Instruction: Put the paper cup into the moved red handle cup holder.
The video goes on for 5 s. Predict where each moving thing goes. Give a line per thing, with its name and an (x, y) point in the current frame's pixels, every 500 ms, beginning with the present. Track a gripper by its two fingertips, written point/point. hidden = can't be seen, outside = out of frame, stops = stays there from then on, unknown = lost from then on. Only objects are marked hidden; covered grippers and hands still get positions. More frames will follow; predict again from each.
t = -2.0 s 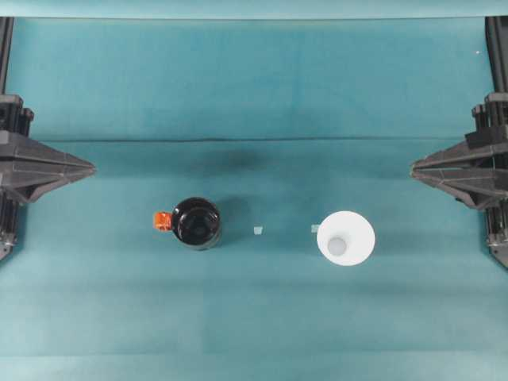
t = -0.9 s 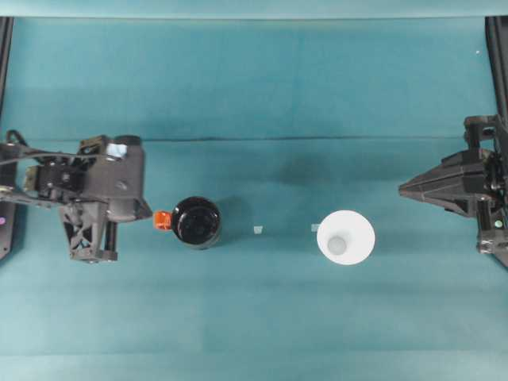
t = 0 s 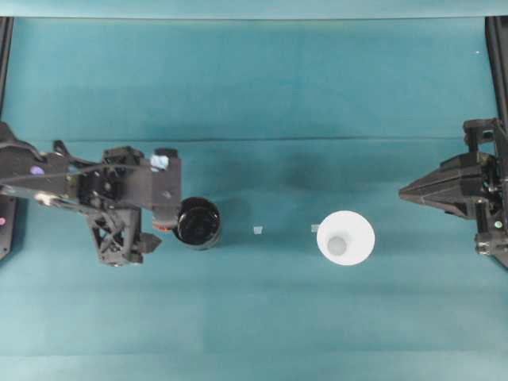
black cup holder with red handle: (194, 223) (194, 223) (194, 223) (208, 216) (223, 209) (236, 214) (249, 220) (260, 224) (257, 218) stops
robot's left gripper: (164, 196)/(163, 246) (173, 202)/(171, 251) (174, 214)/(173, 239) (174, 225)/(173, 238) (194, 208)/(193, 223) (230, 212)/(229, 226) (242, 220)/(241, 234) (237, 223)/(236, 237) (234, 217)/(233, 230) (233, 200)/(231, 247) (224, 184)/(222, 235)
robot's right gripper: (404, 192)/(404, 192) (404, 193)/(404, 192) (404, 193)/(404, 192) (404, 193)/(404, 193) (405, 194)/(405, 194) (405, 194)/(405, 194) (405, 192)/(405, 192) (405, 192)/(405, 192) (405, 192)/(405, 192) (405, 192)/(405, 192) (414, 181)/(414, 180)

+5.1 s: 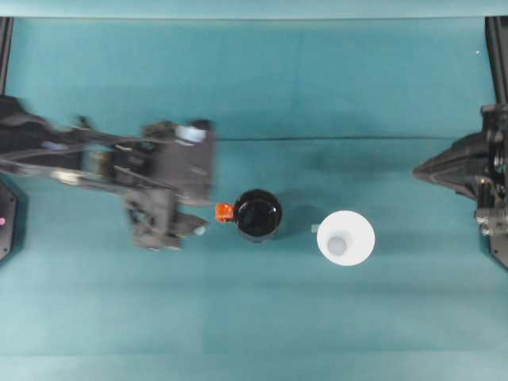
white paper cup: (346, 238) (346, 238) (346, 238) (346, 238) (346, 237) (347, 232) (338, 218) (307, 197) (267, 192) (260, 202) (256, 205)
robot's left gripper: (211, 177)/(209, 230) (165, 169)/(163, 224) (164, 169)/(162, 225) (162, 171)/(160, 226) stops
robot's right gripper: (418, 174)/(418, 171) (402, 203)/(419, 157) (366, 212)/(388, 168) (344, 233)/(366, 188) (345, 233)/(366, 191) (351, 216)/(352, 214) (343, 195)/(343, 195) (307, 171)/(307, 171) (273, 169)/(273, 169) (266, 182)/(266, 182) (262, 185)/(262, 185)

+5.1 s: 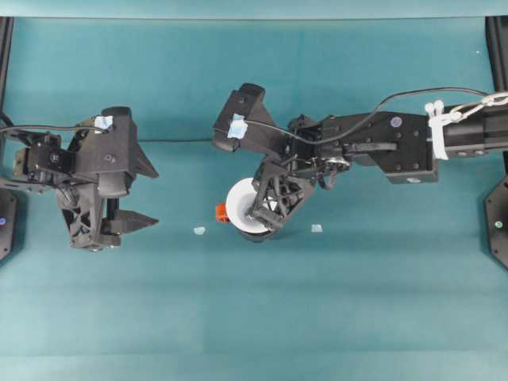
robot's right gripper: (260, 184)/(260, 184) (261, 200)/(270, 182) (253, 215)/(275, 171) (261, 200)/(280, 149) (297, 206)/(303, 147) (320, 208)/(324, 149) (322, 212)/(325, 152) stops

